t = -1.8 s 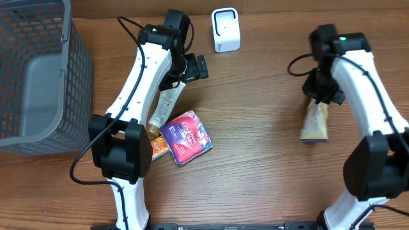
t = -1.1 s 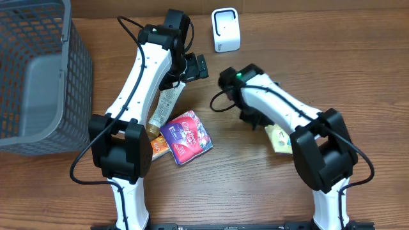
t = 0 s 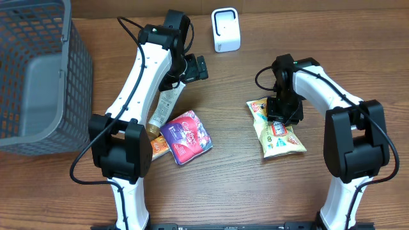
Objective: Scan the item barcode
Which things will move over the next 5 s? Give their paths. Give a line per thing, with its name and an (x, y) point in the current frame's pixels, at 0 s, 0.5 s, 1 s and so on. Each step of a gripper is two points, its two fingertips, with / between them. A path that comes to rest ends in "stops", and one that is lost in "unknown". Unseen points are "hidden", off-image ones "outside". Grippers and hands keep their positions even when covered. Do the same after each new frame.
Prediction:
pale yellow snack packet: (275, 127) (259, 63) (239, 21) (228, 16) (276, 17) (369, 59) hidden hidden hidden hidden hidden
robot's left gripper: (173, 87)/(202, 78) (174, 87)/(203, 78) (174, 86)/(203, 77) (174, 85)/(203, 76) (174, 85)/(203, 76) (174, 85)/(203, 76) (174, 86)/(203, 77) (173, 87)/(202, 78) (173, 87)/(202, 78) (173, 88)/(202, 78) (160, 87)/(188, 76)
robot's right gripper: (271, 124)/(281, 125) (263, 73)/(263, 73) outside (233, 6)/(233, 6) (274, 9)/(274, 9) outside outside outside outside outside (314, 45)/(327, 62)

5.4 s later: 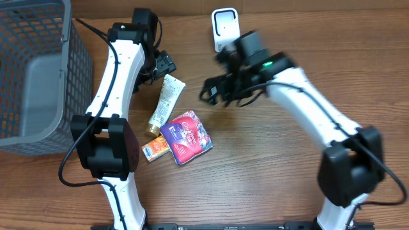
pink and purple Carefree pack: (186, 137) (206, 130) (226, 122) (243, 119) (243, 119) (243, 119) (243, 119) (234, 116) (230, 112) (228, 108) (228, 108)
robot's left gripper: (140, 89)/(167, 74) (139, 92)/(166, 76) (143, 93)/(170, 79) (162, 92)/(190, 80) (164, 92)/(192, 80) (174, 89)/(203, 80) (176, 101)/(203, 94) (175, 106)/(203, 98) (175, 106)/(199, 100) (184, 118)/(202, 112) (151, 97)/(176, 82)
robot's right gripper: (200, 99)/(223, 94) (197, 130)/(201, 129) (239, 114)/(239, 114) (263, 100)/(273, 103) (279, 94)/(309, 100) (282, 109)/(289, 112) (275, 129)/(279, 130) (256, 140)/(260, 141) (249, 119)/(254, 121) (262, 108)/(270, 112) (232, 100)/(247, 96)

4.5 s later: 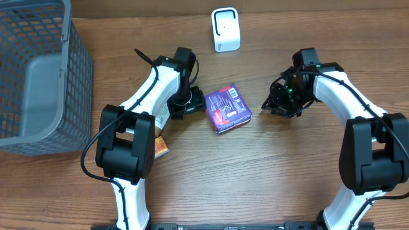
pink and purple Carefree pack: (228, 108) (228, 108) (228, 108) (228, 108) (235, 104) (242, 100) (249, 96) (259, 96) (256, 96) (246, 69) (237, 25)
robot's left gripper: (184, 118)/(202, 112) (151, 97)/(176, 82) (142, 101)/(166, 84) stops
robot's right gripper: (262, 108)/(270, 112) (232, 100)/(247, 96) (205, 122)/(219, 111) (207, 126)/(219, 116) (222, 117)/(222, 117) (219, 84)/(219, 84) (264, 91)/(275, 95) (259, 88)/(283, 89) (266, 98)/(272, 98) (255, 80)/(255, 80) (237, 32)/(237, 32)

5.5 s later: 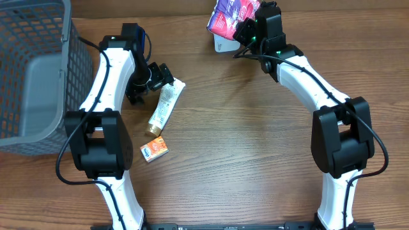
pink and purple Carefree pack: (233, 17) (273, 24) (397, 59) (405, 96) stops
white tube with gold cap: (166, 105) (166, 105) (166, 105) (166, 105) (166, 105) (181, 109) (205, 114) (209, 114) (213, 114) (217, 114) (219, 112)
robot's left gripper: (146, 102)/(171, 86) (147, 102)/(172, 87) (147, 102)/(172, 87) (147, 104)/(172, 88) (135, 103)/(157, 87) (162, 114)/(162, 114) (206, 113)/(206, 113) (154, 100)/(171, 89) (139, 104)/(163, 87) stops
robot's right gripper: (240, 27)/(240, 27) (277, 21)/(277, 21) outside outside (363, 29)/(377, 51) (284, 41)/(303, 51) (253, 60)/(275, 67) (211, 103)/(233, 97) (199, 117)/(216, 105) (217, 113)/(223, 109) (222, 107)/(223, 107)

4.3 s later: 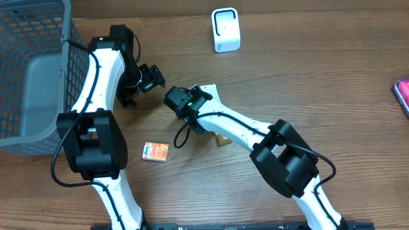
white tube with gold cap: (215, 114) (218, 113) (221, 111) (222, 111) (221, 111) (222, 111) (224, 112) (224, 114) (247, 106) (248, 106) (250, 93)
robot's right gripper: (207, 120)/(220, 111) (225, 107)/(225, 106) (220, 109)/(221, 109) (260, 101)/(265, 103) (204, 103)/(213, 100) (213, 114)/(231, 109) (215, 111)/(216, 110) (228, 113)/(232, 114) (265, 104)/(275, 107) (230, 106)/(253, 102) (255, 105)/(256, 105)

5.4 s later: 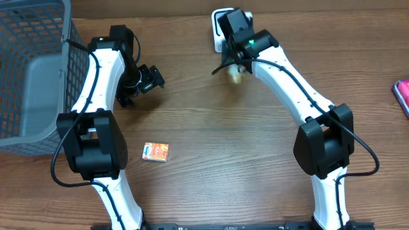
pink and purple Carefree pack: (405, 96) (405, 96) (405, 96) (405, 96) (405, 96) (405, 96) (403, 87) (402, 81) stops
white tube with gold cap: (239, 48) (218, 31) (230, 38) (230, 38) (348, 29) hidden hidden (403, 112) stops
robot's left gripper: (136, 105)/(161, 88) (136, 105)/(161, 88) (137, 104)/(162, 87) (138, 103)/(163, 87) (138, 104)/(163, 88) (138, 104)/(163, 88) (138, 104)/(163, 88) (138, 104)/(163, 88) (132, 101)/(157, 85) (122, 104)/(145, 86) (122, 105)/(145, 87)
robot's right gripper: (237, 51)/(239, 51) (217, 36)/(218, 36) (231, 40)/(232, 40) (230, 42)/(231, 42) (361, 35)/(362, 36) outside outside (335, 51)/(350, 66) (208, 86)/(225, 82) (160, 142)/(172, 128) (163, 148)/(169, 141)

